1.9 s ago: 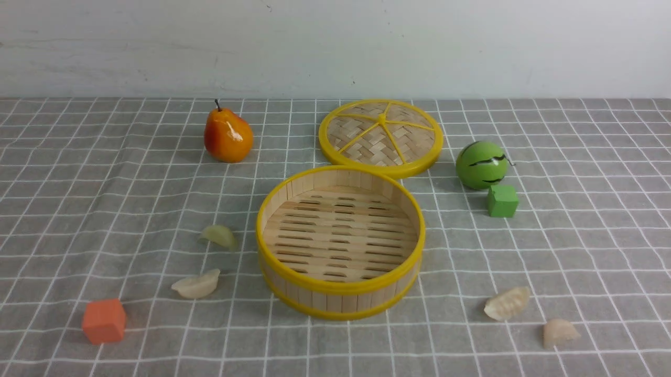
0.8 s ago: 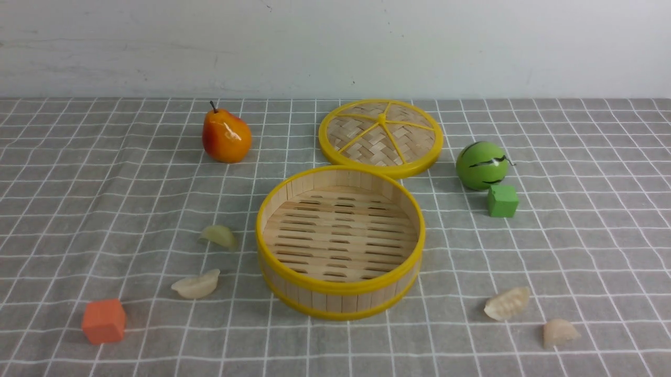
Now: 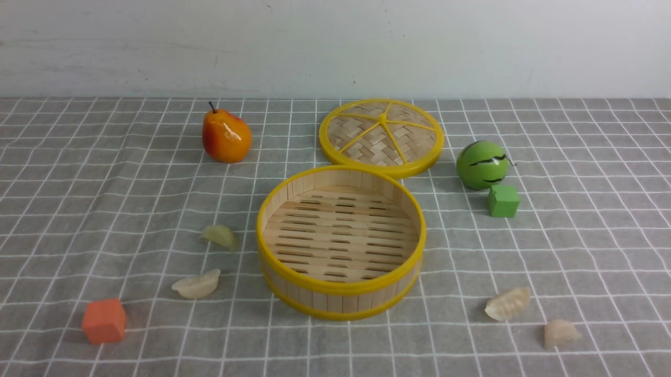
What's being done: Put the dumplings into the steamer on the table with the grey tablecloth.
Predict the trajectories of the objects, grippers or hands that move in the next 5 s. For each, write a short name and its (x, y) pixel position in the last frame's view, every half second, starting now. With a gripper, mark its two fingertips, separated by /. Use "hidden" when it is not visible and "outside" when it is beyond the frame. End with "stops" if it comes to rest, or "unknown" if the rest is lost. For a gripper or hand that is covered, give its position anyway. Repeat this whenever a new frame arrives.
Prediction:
white crescent dumpling: (196, 285) (196, 285) (196, 285) (199, 280) (212, 256) (236, 244) (275, 251) (313, 258) stops
robot's left gripper: outside outside (136, 255)/(137, 255) (196, 274)/(218, 289) (208, 272)/(223, 277) (266, 186)/(279, 185) (312, 241)/(328, 240) (226, 185)/(256, 173) (198, 232)/(226, 225) (209, 220)/(209, 220) (203, 211)/(219, 207)
robot's right gripper: outside outside (592, 286)/(592, 286) (527, 324)/(528, 324) (518, 327)/(519, 327) (509, 315)/(510, 314) (508, 317)/(511, 315) (504, 308)/(507, 305) (488, 324)/(493, 322) (483, 334)/(487, 331) (482, 335)/(488, 332)

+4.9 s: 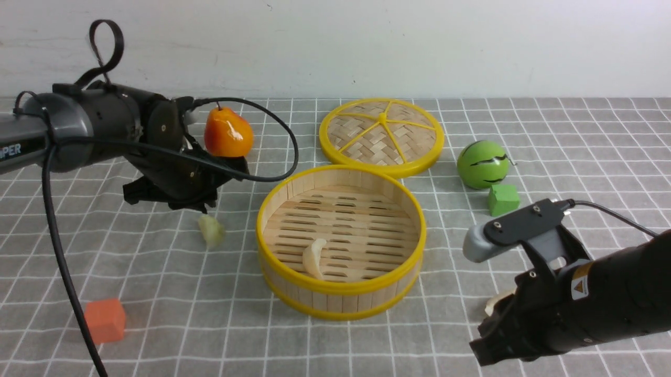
pale green dumpling: (211, 229) (246, 224) (281, 220) (317, 215) stops
white pleated dumpling: (507, 304) (507, 304) (507, 304) (507, 304) (507, 304) (505, 304) (508, 304) (489, 240) hidden hidden (372, 213)
robot's left gripper: (205, 203)/(214, 201) (206, 220)/(219, 218) (285, 153)/(299, 151) (310, 200)/(323, 200) (278, 125)/(308, 125) (104, 100)/(107, 101) (15, 348)/(17, 349) (46, 322)/(48, 323) (49, 325)/(53, 326) stops
robot's right gripper: (482, 334)/(487, 331) (482, 335)/(488, 332) (481, 334)/(488, 330) (481, 335)/(489, 331) (530, 310)/(562, 297) (505, 287)/(543, 282) (496, 301)/(512, 301) (431, 208)/(447, 206) (348, 200)/(363, 196) (340, 162)/(373, 150) (545, 258)/(578, 256)

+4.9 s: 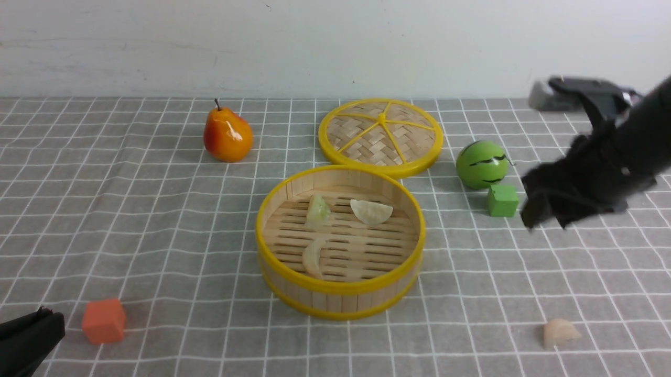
pale pink dumpling: (560, 333) (558, 332) (556, 332) (560, 332) hidden (560, 324) (556, 319) (544, 307) hidden (366, 247) (366, 247)
robot's left gripper: (49, 325)/(55, 327) (50, 328)/(56, 331) (49, 332)/(57, 336) (46, 339)/(56, 343) (46, 339)/(57, 343) (45, 339)/(57, 343) (46, 335)/(60, 340) stops
robot's right gripper: (525, 221)/(557, 219) (550, 309)/(586, 315) (528, 316)/(567, 321) (541, 338)/(573, 340) (556, 324)/(566, 324) (556, 296)/(571, 295) (548, 325)/(569, 324) (475, 263)/(489, 261) (363, 251)/(377, 247) (414, 155)/(435, 145) (601, 36)/(601, 36)

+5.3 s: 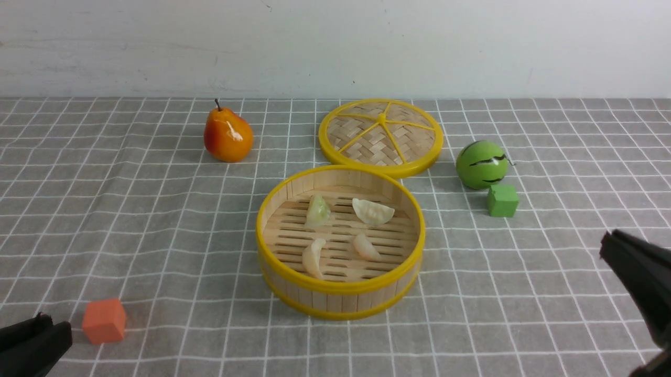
robot's left gripper: (47, 331)/(63, 337) (46, 330)/(64, 337) (46, 330)/(65, 337) (45, 329)/(65, 337) (44, 329)/(66, 337) (44, 329)/(67, 338) (45, 337)/(69, 346) outside outside stops
robot's right gripper: (605, 245)/(605, 245) (599, 325)/(600, 324) outside outside outside outside outside stops

